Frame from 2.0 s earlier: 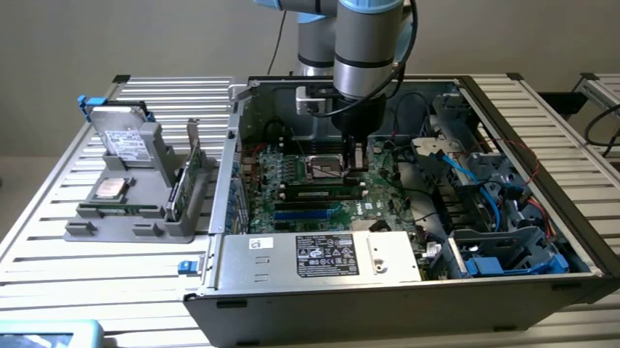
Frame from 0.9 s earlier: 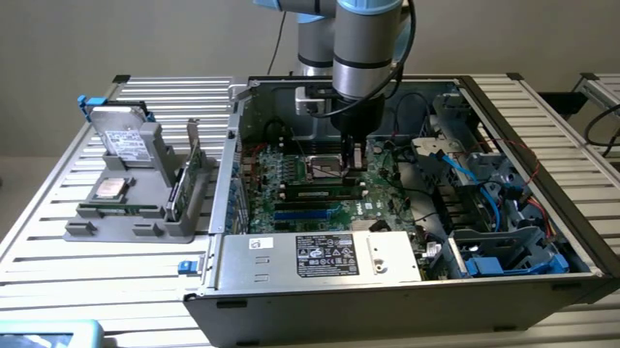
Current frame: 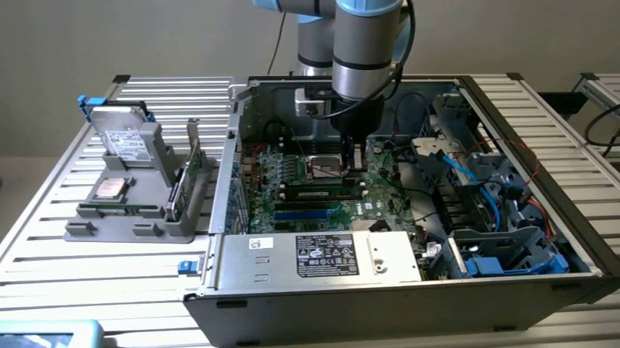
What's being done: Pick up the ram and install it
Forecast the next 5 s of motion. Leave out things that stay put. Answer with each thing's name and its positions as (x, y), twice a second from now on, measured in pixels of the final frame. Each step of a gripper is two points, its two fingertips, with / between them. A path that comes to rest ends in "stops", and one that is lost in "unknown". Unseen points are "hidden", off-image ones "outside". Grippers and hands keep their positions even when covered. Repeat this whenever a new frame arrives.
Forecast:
gripper: (348, 185)/(348, 185) (348, 185)/(348, 186) (348, 186)/(348, 186) (347, 186)/(347, 186) (339, 184)/(339, 185) (326, 185)/(326, 185) (314, 185)/(314, 185) (310, 185)/(310, 185) stops

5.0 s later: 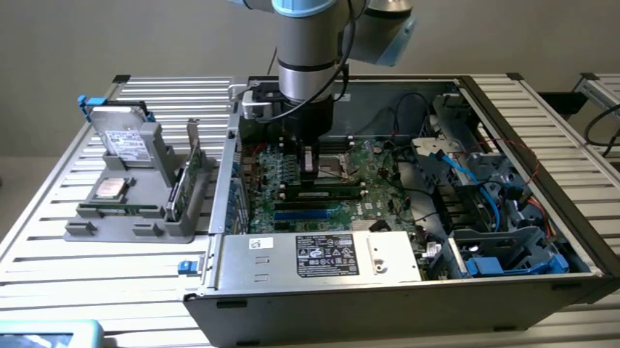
gripper: (307, 187)/(307, 187) (307, 188)/(307, 188) (307, 188)/(307, 189) (308, 184)/(308, 184) (315, 180)/(315, 181) (325, 179)/(325, 180) stops

